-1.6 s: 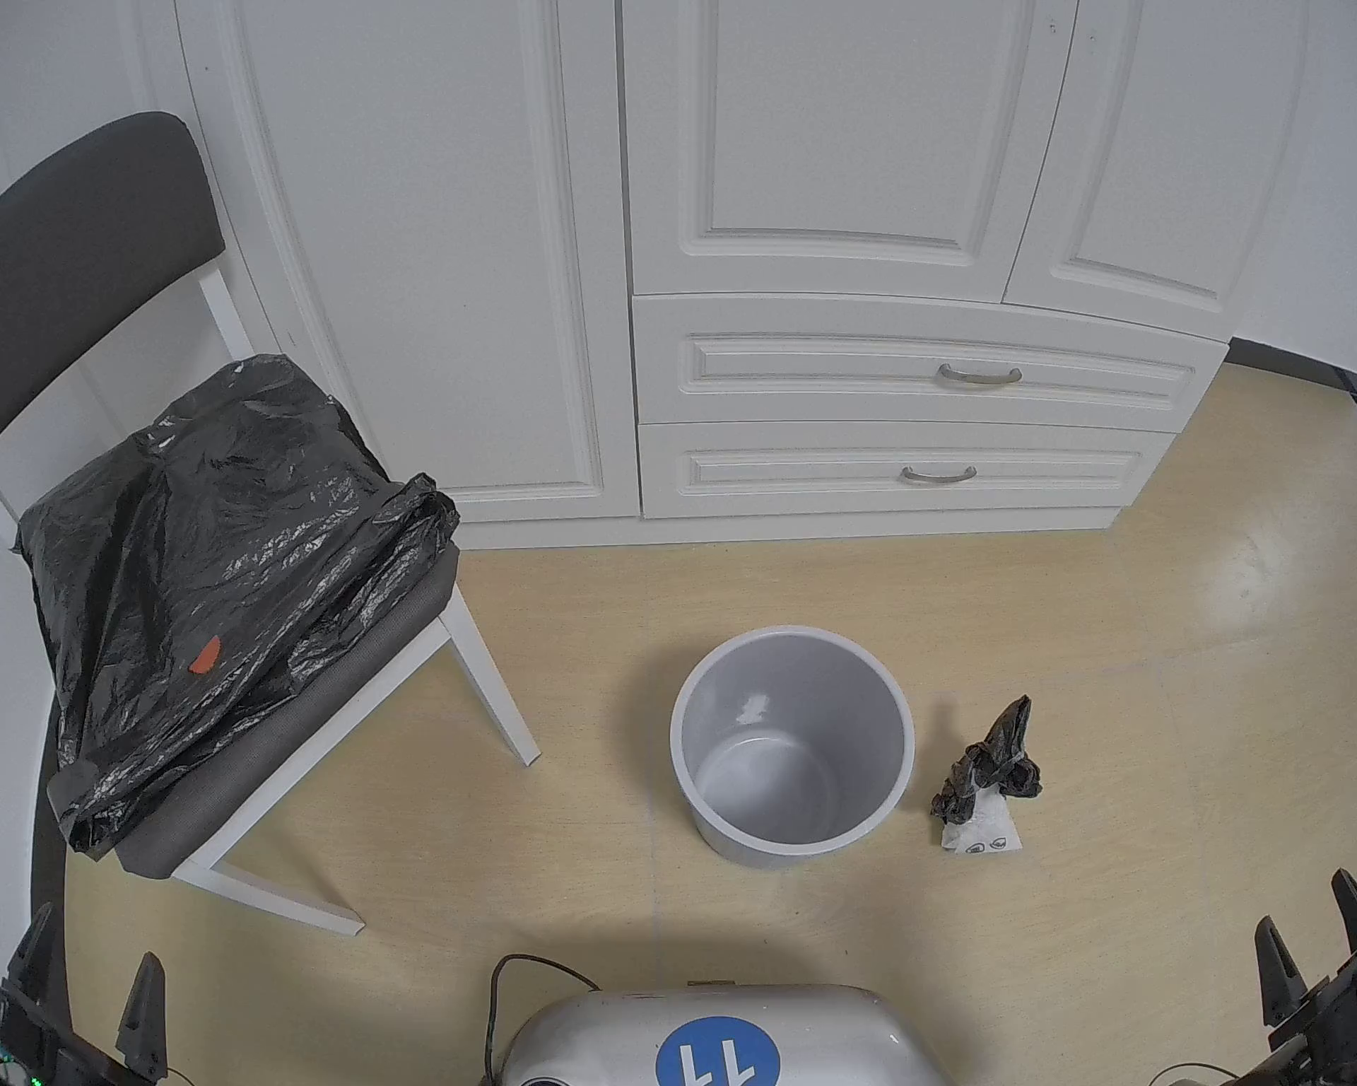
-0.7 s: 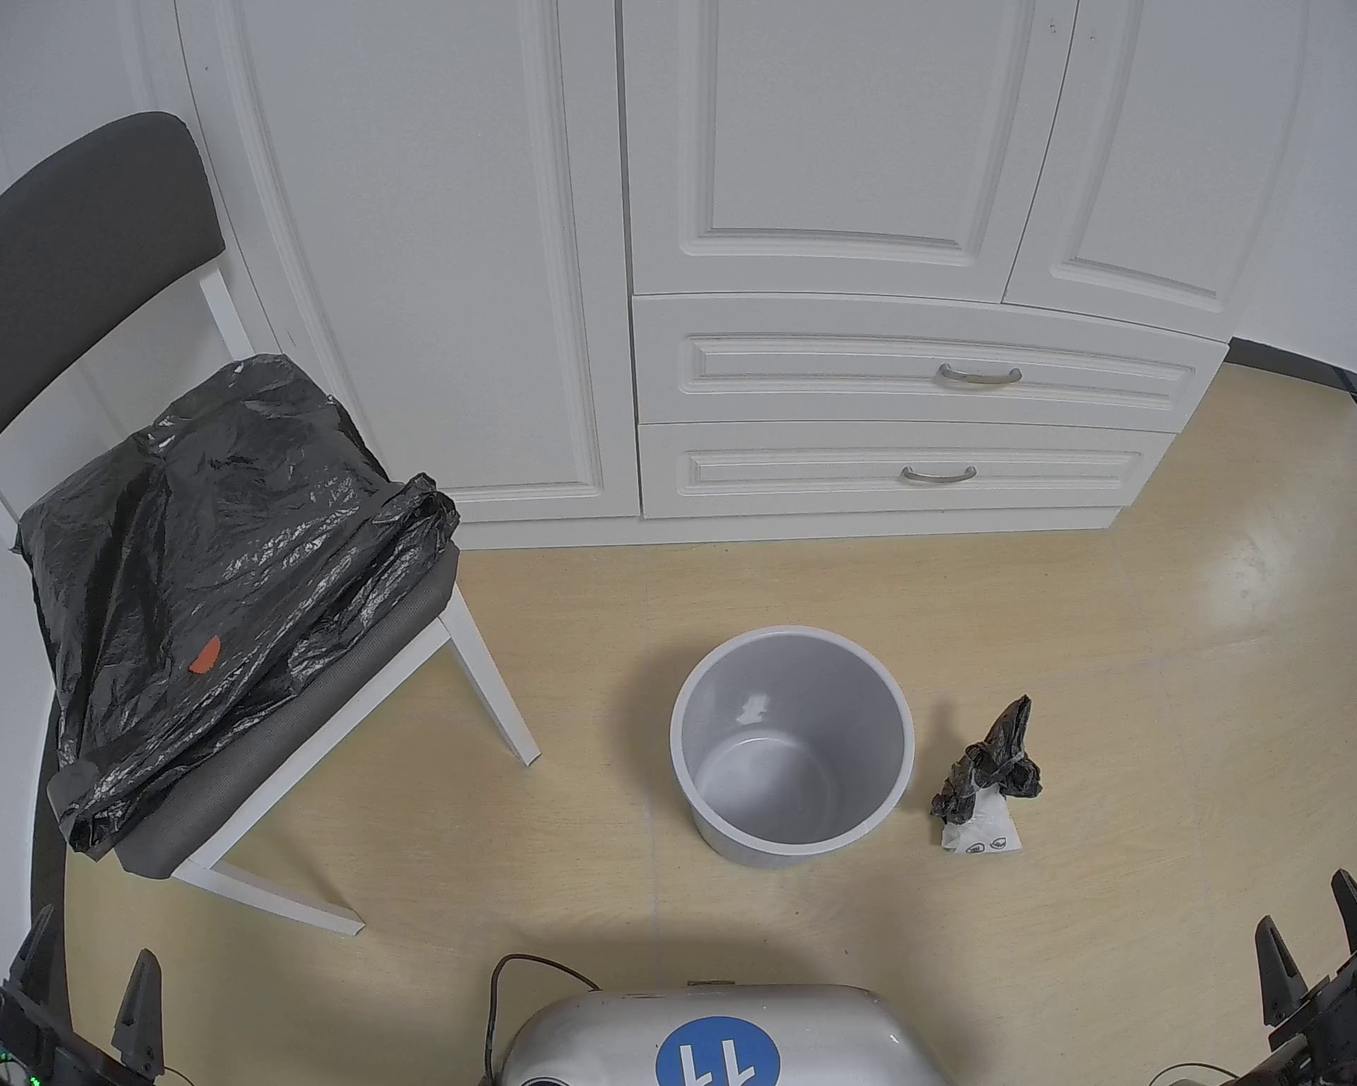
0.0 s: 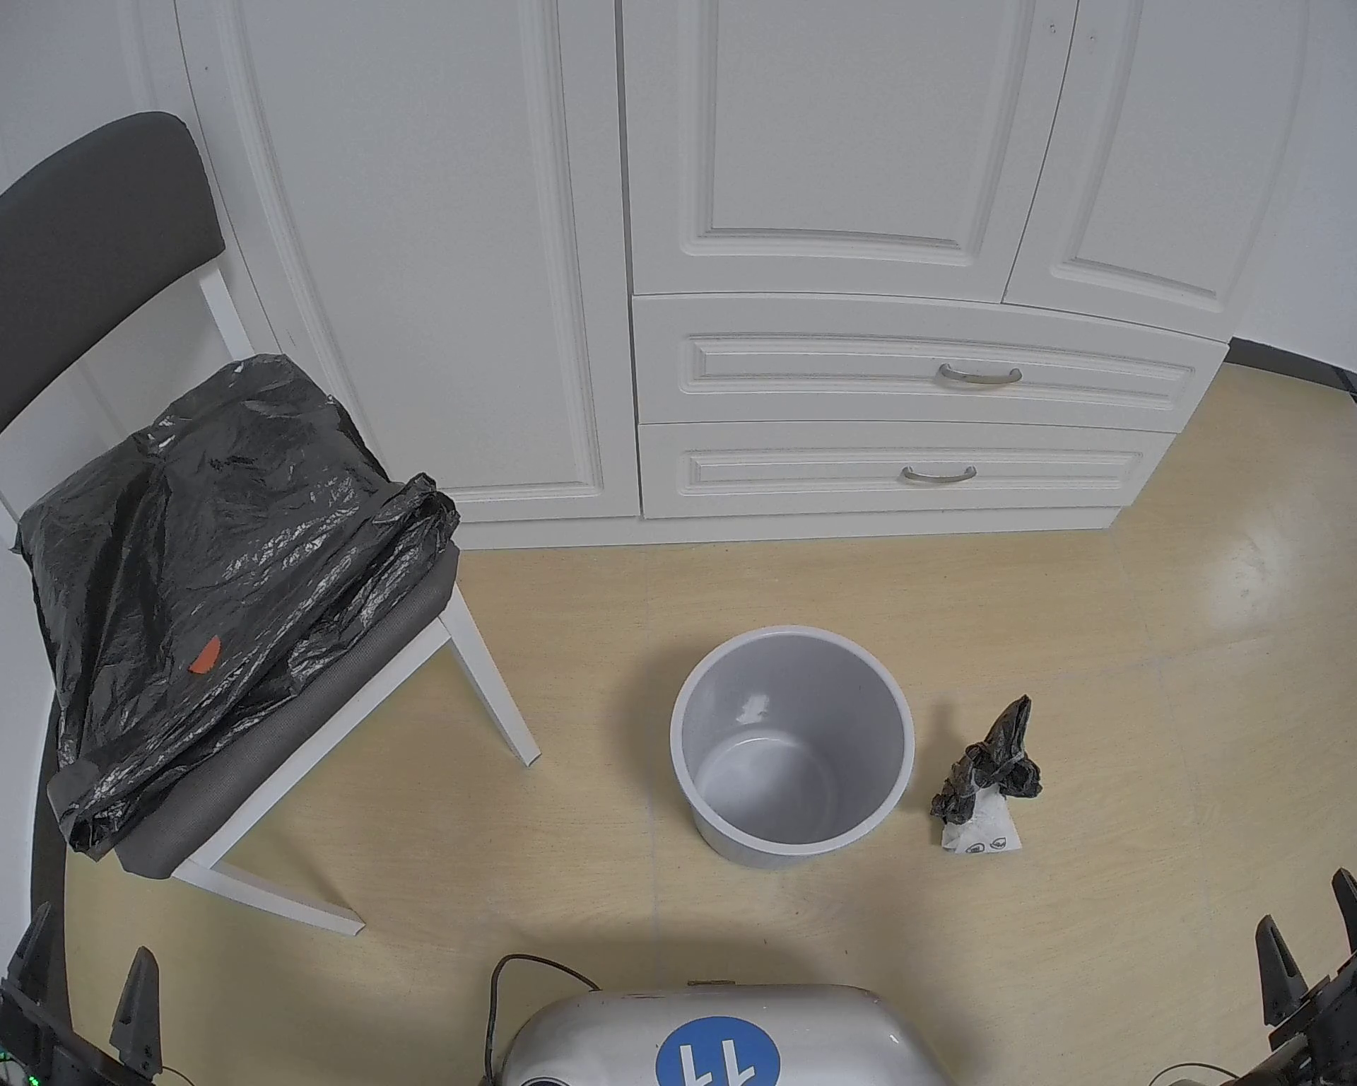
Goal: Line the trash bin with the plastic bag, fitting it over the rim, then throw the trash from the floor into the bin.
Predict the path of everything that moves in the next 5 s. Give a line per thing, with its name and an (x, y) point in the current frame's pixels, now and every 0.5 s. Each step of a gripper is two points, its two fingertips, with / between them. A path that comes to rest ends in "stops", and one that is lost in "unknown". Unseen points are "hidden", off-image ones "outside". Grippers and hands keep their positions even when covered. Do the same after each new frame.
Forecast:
robot's left gripper: (56, 914)/(149, 955) (60, 911)/(163, 967) (60, 911)/(163, 967) (5, 862)/(83, 903) (44, 892)/(137, 947) outside/(82, 801) outside/(75, 756) outside/(92, 826) outside/(85, 847) (7, 787)/(94, 834) outside/(76, 762)
robot's right gripper: (1265, 922)/(1335, 877) (1257, 930)/(1333, 877) (1256, 931)/(1333, 876) (1261, 926)/(1334, 875) (1303, 919)/outside (1292, 802)/(1338, 730) (1223, 635)/(1284, 615) (1142, 663)/(1215, 642) (1114, 691)/(1191, 667) stops

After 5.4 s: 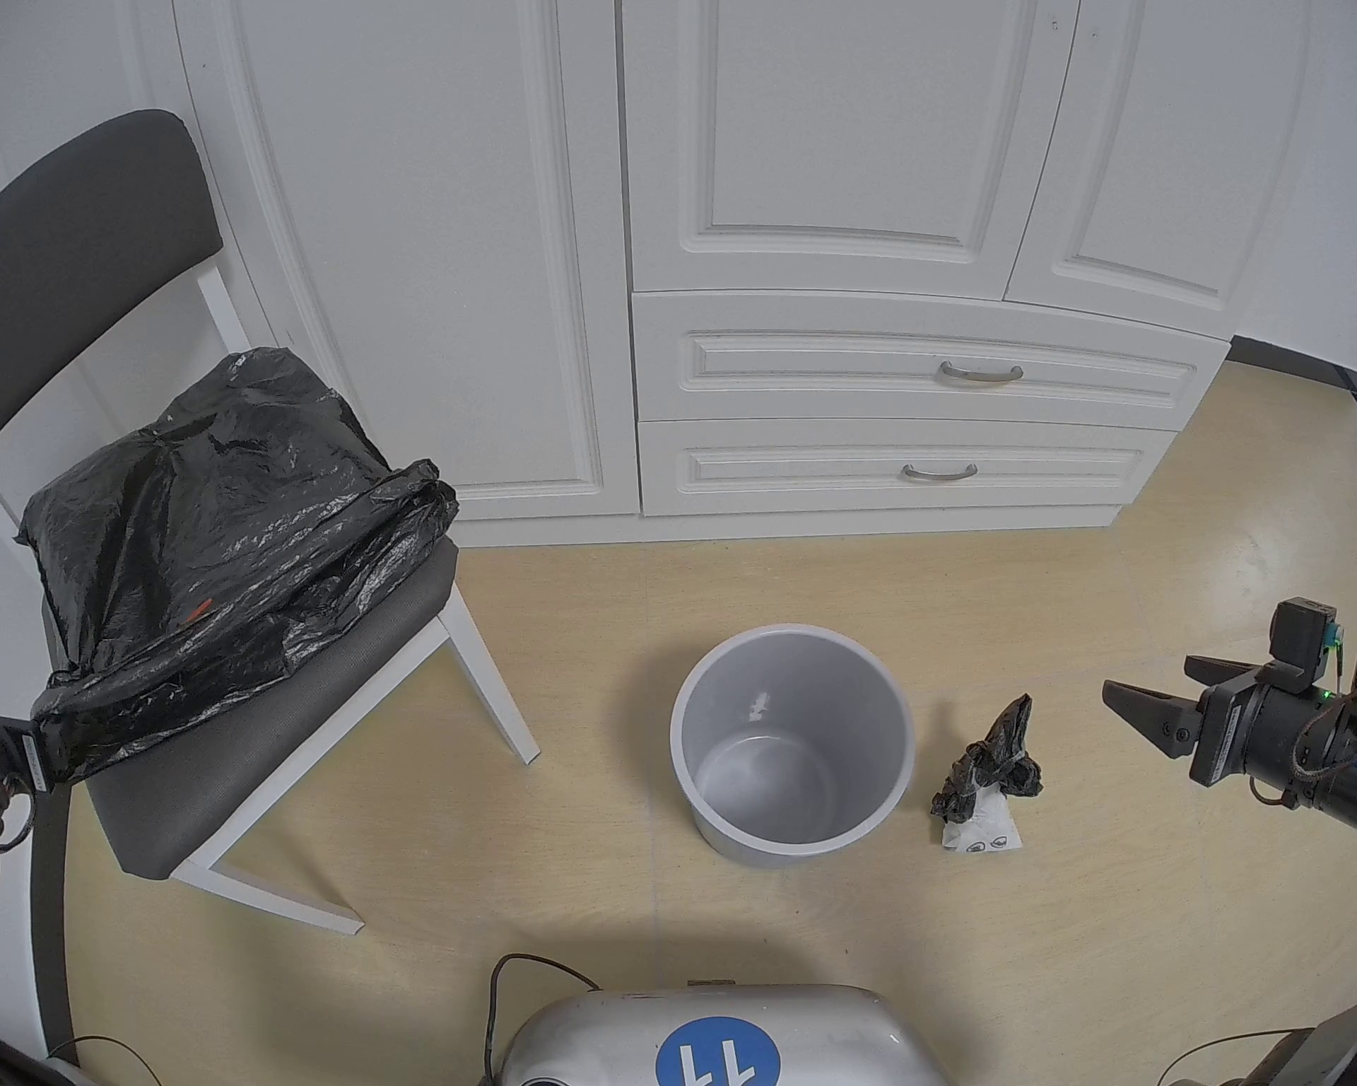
black plastic bag: (221, 560) (223, 545) (223, 550) (223, 554) (225, 557) (218, 561) (225, 558) (254, 525) (311, 508) (376, 513) (441, 518)
robot's left gripper: outside/(68, 714) outside/(47, 658) outside/(58, 670) (18, 677)/(81, 681) (10, 694)/(70, 695) (16, 693)/(63, 696) (41, 678)/(44, 678) (87, 593)/(91, 594) (187, 423)/(193, 422) (235, 361)/(242, 358) (220, 313)/(228, 309)
robot's right gripper: (1109, 689)/(1186, 665) (1104, 695)/(1182, 669) (1104, 696)/(1182, 670) (1105, 695)/(1182, 669) (1105, 696)/(1182, 670) (1105, 696)/(1182, 670) (1102, 700)/(1180, 672) (1128, 684)/(1205, 644) (1119, 690)/(1201, 649) (1022, 701)/(1117, 636) (842, 661)/(973, 622)

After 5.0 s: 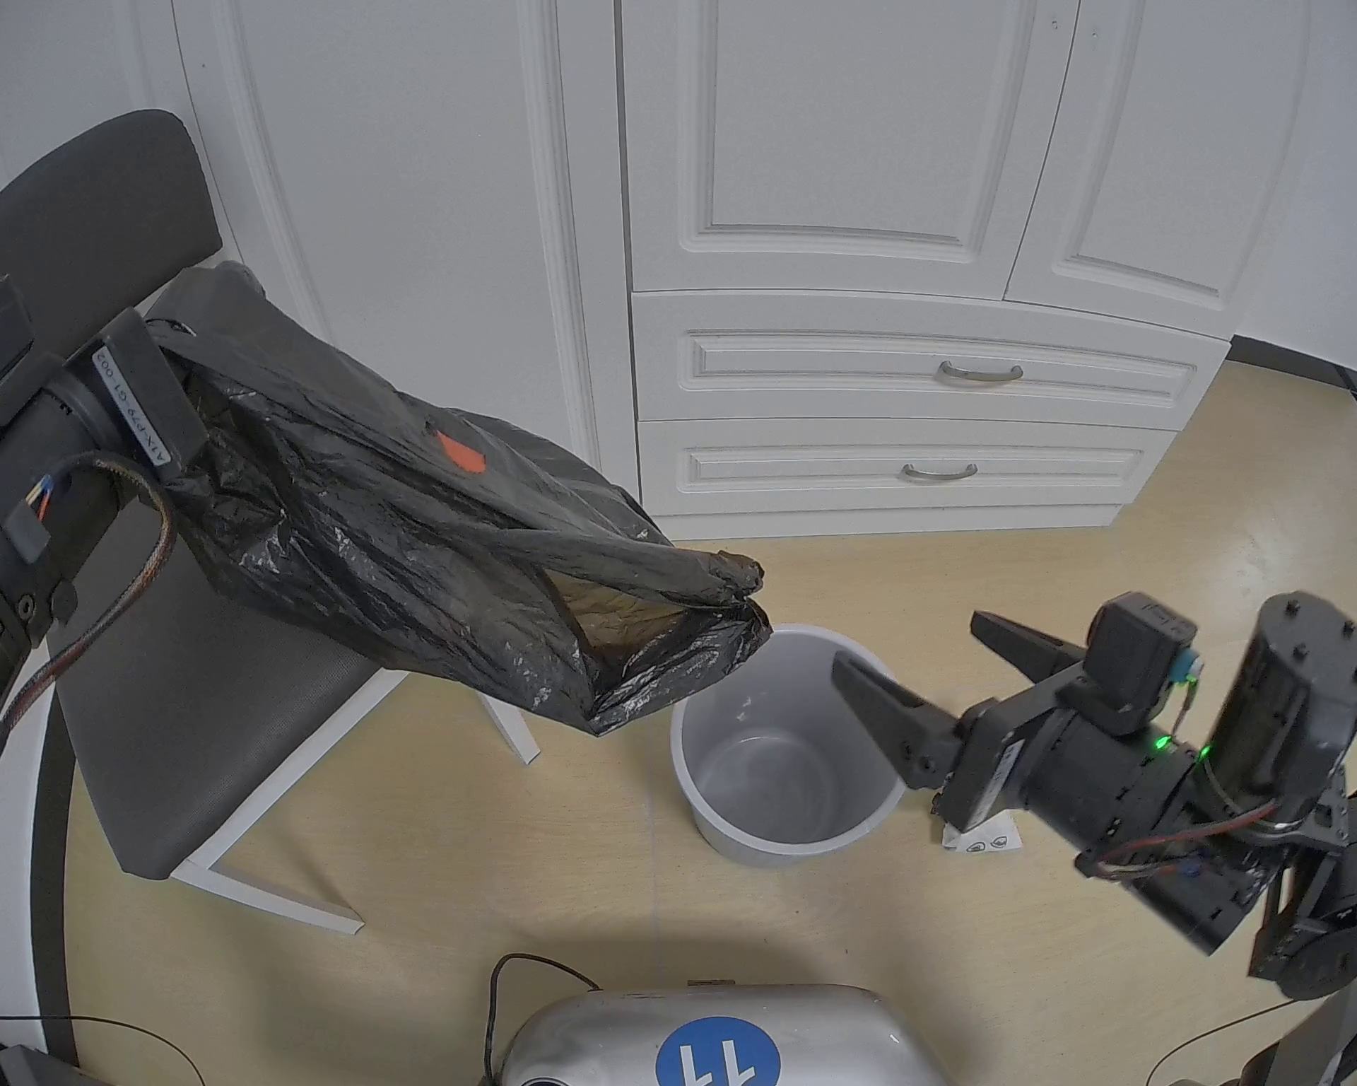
black plastic bag: (441, 518) (420, 513) (405, 515) (390, 524) (390, 522) (390, 520) (395, 544) (397, 583) stops
robot's left gripper: (220, 313)/(228, 309) (189, 284)/(196, 280) (177, 282)/(183, 278) (162, 273)/(169, 268) (158, 277)/(164, 272) (150, 285)/(156, 281) (174, 340)/(181, 338) stops
robot's right gripper: (842, 661)/(973, 622) (691, 705)/(838, 680) (654, 647)/(801, 646) (642, 660)/(786, 659) (699, 621)/(835, 631) (717, 620)/(850, 629) (704, 660)/(839, 657) (692, 738)/(825, 701) (650, 742)/(783, 712) (647, 728)/(780, 704) (697, 710)/(728, 706)

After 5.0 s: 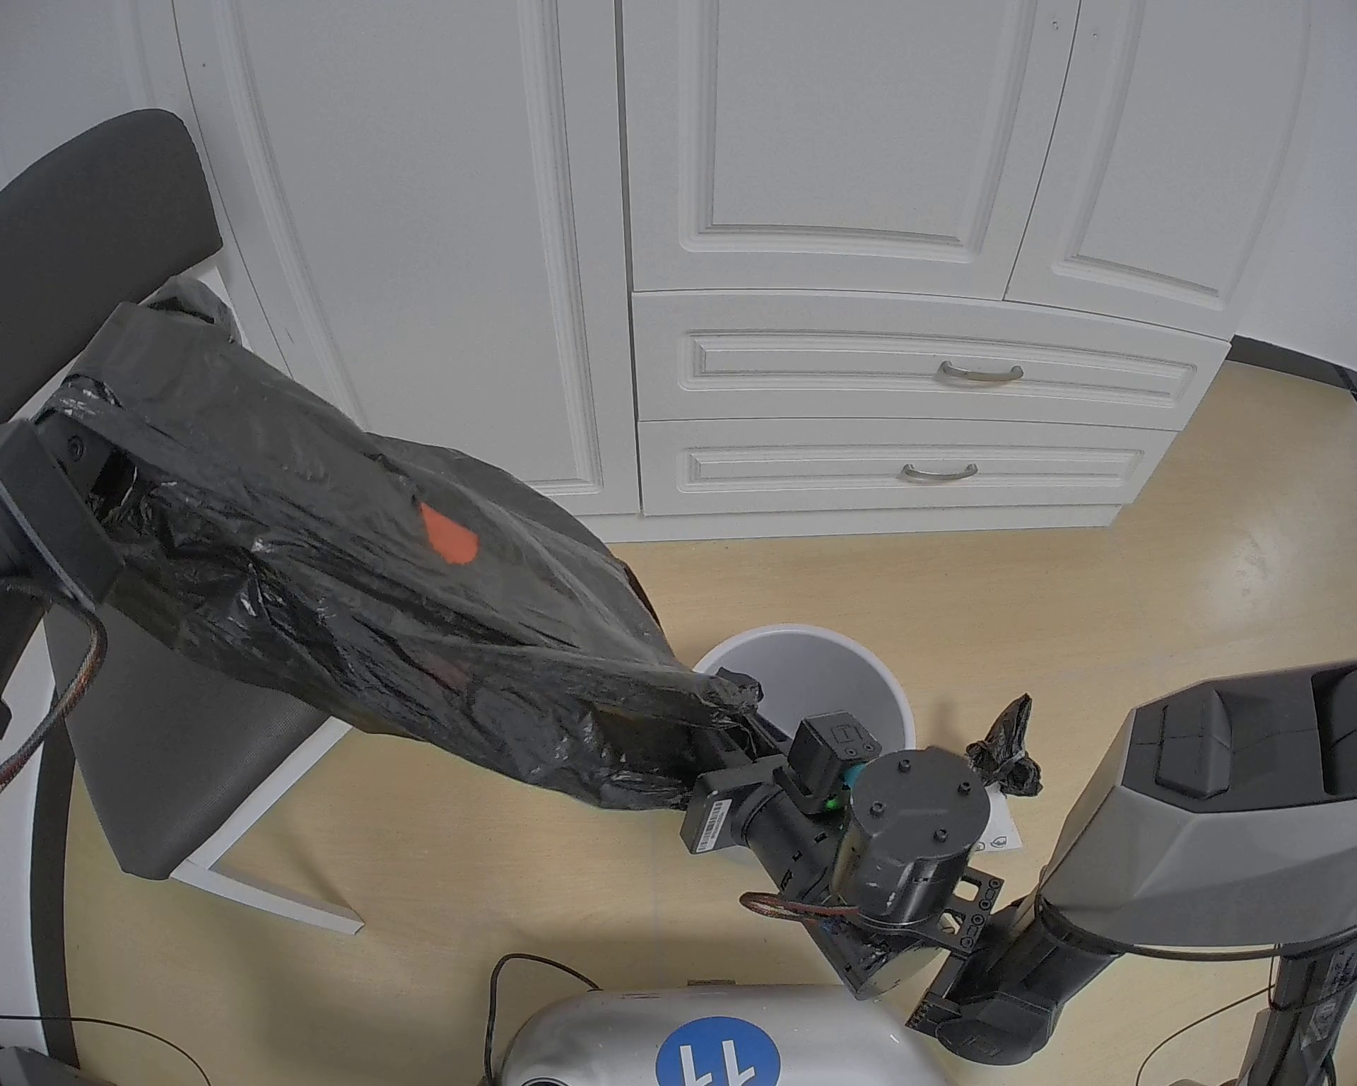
black plastic bag: (397, 579) (437, 568) (683, 564) (897, 615) (892, 709) (867, 733) (844, 725) (834, 720) (825, 715) (818, 715) (815, 720)
robot's left gripper: (171, 340)/(178, 338) (199, 355)/(206, 353) (387, 446)/(396, 444) (708, 603)/(718, 604) (751, 697)/(758, 698) (752, 748)/(759, 749) (774, 760)/(782, 761) (776, 760)/(784, 761) (749, 741)/(757, 742) (737, 735)/(744, 736) (675, 731)/(797, 742)
robot's right gripper: (697, 710)/(728, 706) (750, 627)/(757, 627) (985, 400)/(992, 400) (1094, 504)/(1101, 503) (1053, 675)/(1059, 671) (973, 724)/(979, 720) (870, 725)/(876, 721) (825, 703)/(831, 701) (806, 731)/(812, 730) (792, 708)/(799, 708) (799, 685)/(805, 685)

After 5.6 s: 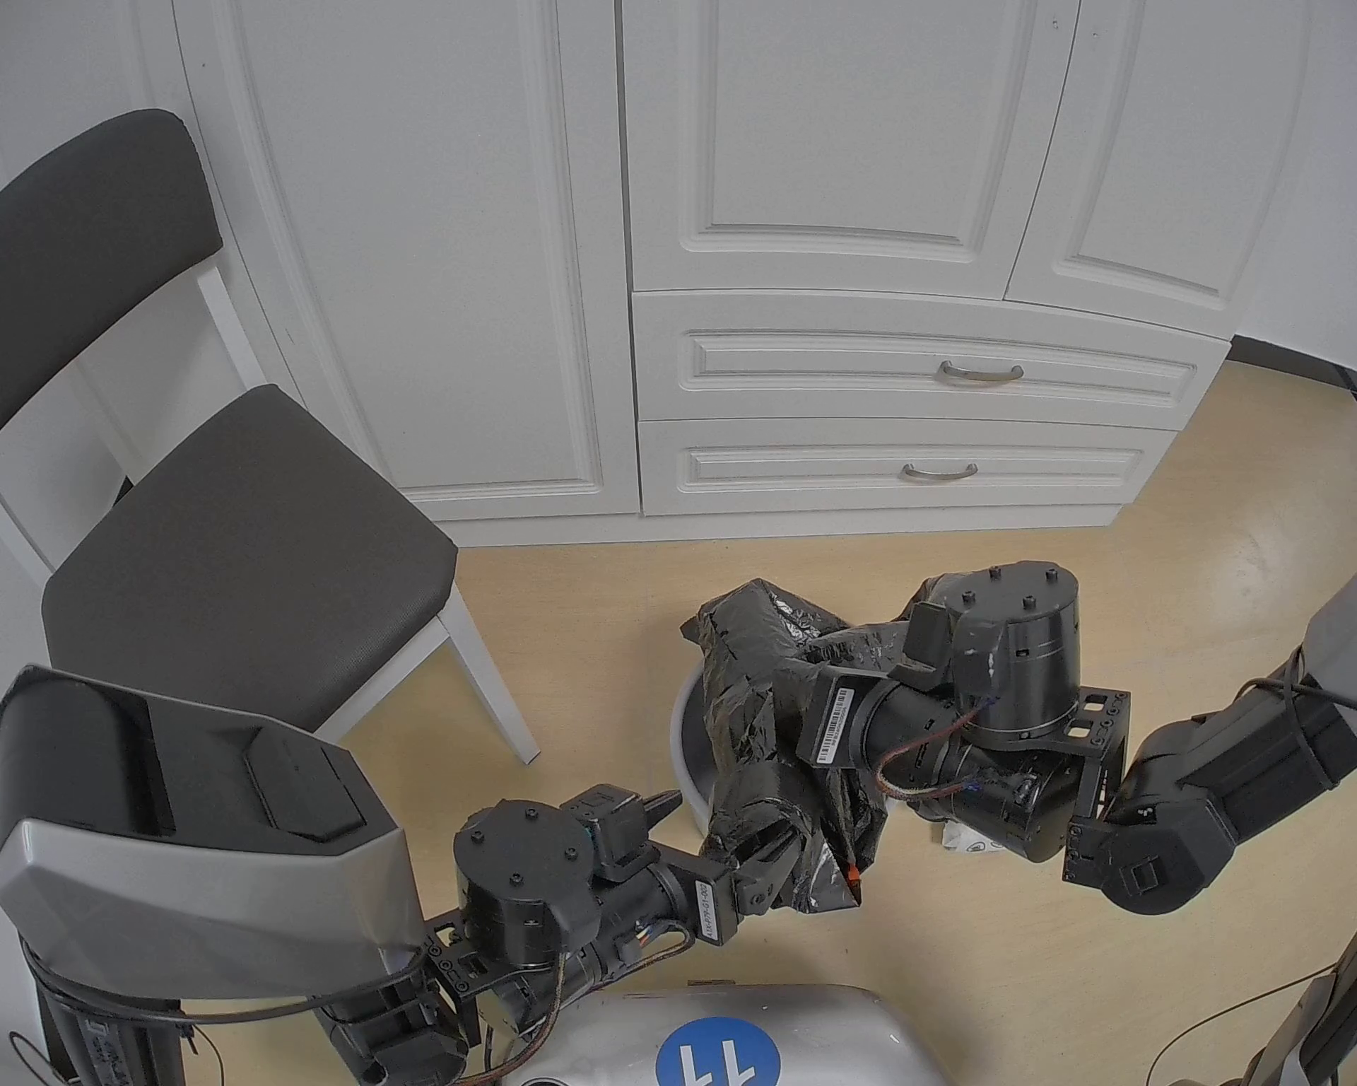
black plastic bag: (810, 725) (805, 727) (803, 724) (805, 717) (808, 709) (809, 698) (805, 681) (800, 670) (795, 662) (782, 651) (778, 651)
robot's left gripper: (678, 804)/(796, 836) (681, 827)/(797, 866) (706, 867)/(810, 915) (706, 805)/(814, 843) (711, 791)/(821, 828) (721, 788)/(833, 823) (723, 771)/(837, 793) (761, 778)/(794, 784) (770, 775)/(777, 776) (764, 763)/(770, 764) (830, 759)/(837, 764)
robot's right gripper: (803, 678)/(809, 679) (797, 674)/(803, 675) (797, 659)/(803, 660) (787, 666)/(793, 667) (757, 666)/(763, 668) (729, 686)/(736, 688) (728, 660)/(734, 662) (727, 663)/(733, 665) (695, 645)/(785, 677) (791, 592)/(925, 608) (933, 583)/(1052, 569)

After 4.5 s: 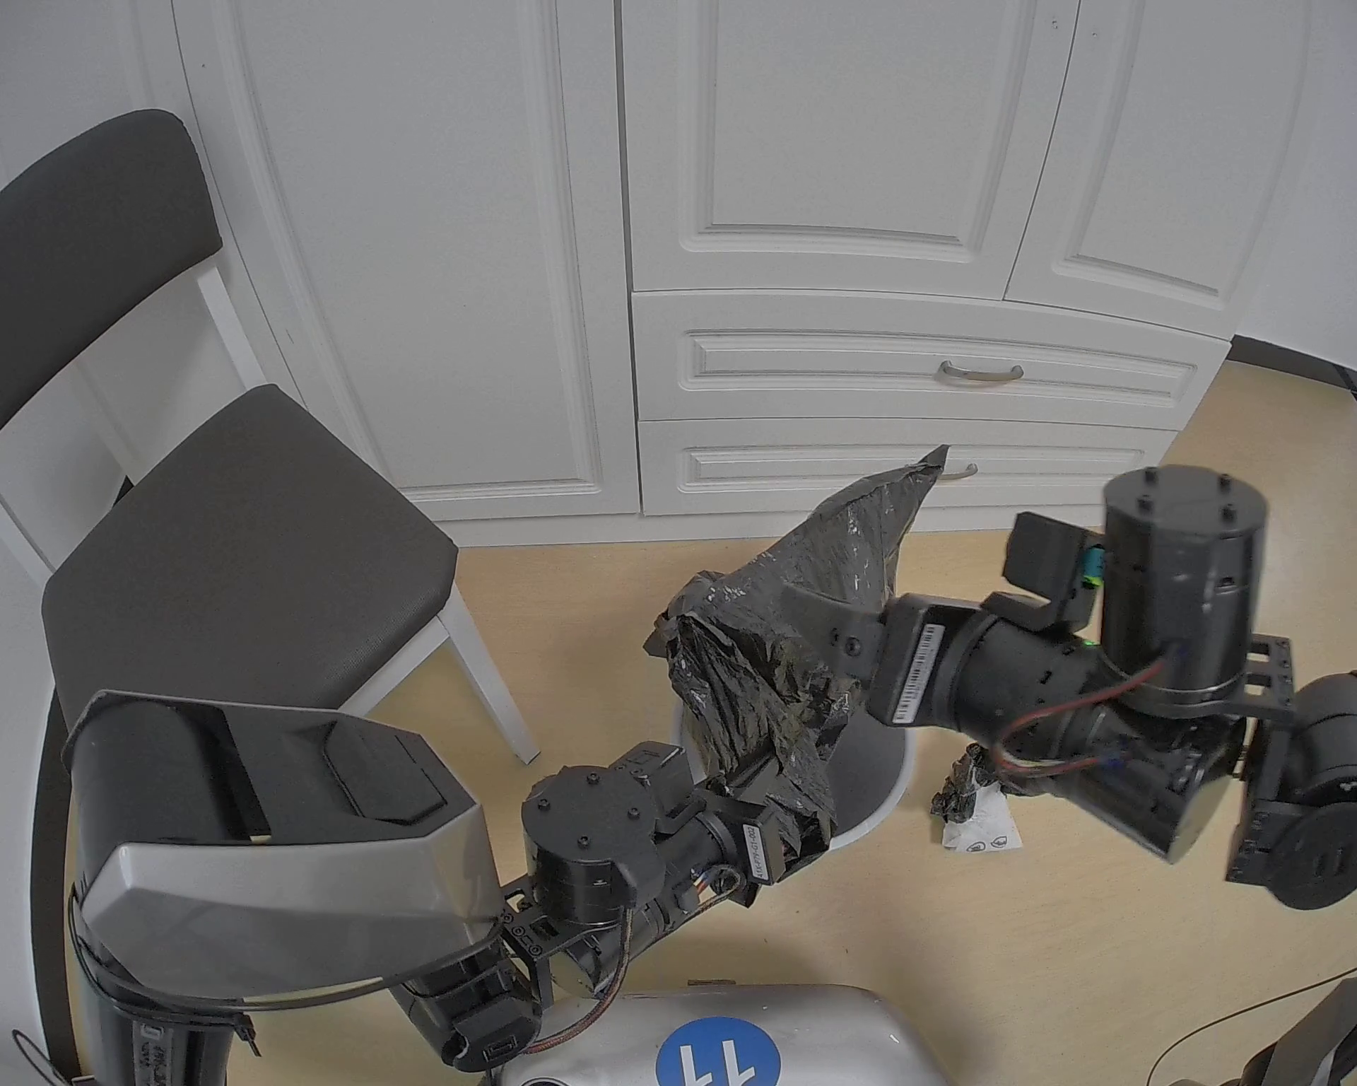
black plastic bag: (782, 651) (778, 651) (796, 693) (813, 734) (853, 746) (892, 700) (918, 633) (911, 671) (843, 774) (863, 756) (903, 702)
robot's left gripper: (764, 763)/(770, 764) (830, 759)/(837, 764) (864, 790)/(869, 797) (866, 843)/(870, 850) (898, 819)/(903, 824) (910, 780)/(916, 785) (994, 579)/(1002, 585) (982, 709)/(990, 714) (880, 859)/(885, 862) (924, 770)/(930, 773) (952, 735)/(958, 739)
robot's right gripper: (791, 592)/(925, 608) (933, 583)/(1052, 569) (1066, 564)/(1095, 559) (1085, 465)/(1089, 466) (1106, 437)/(1110, 439) (1111, 440)/(1114, 442) (1111, 474)/(1114, 475) (1099, 469)/(1102, 469) (1054, 476)/(1058, 477) (1035, 487)/(1038, 488) (1057, 461)/(1061, 462)

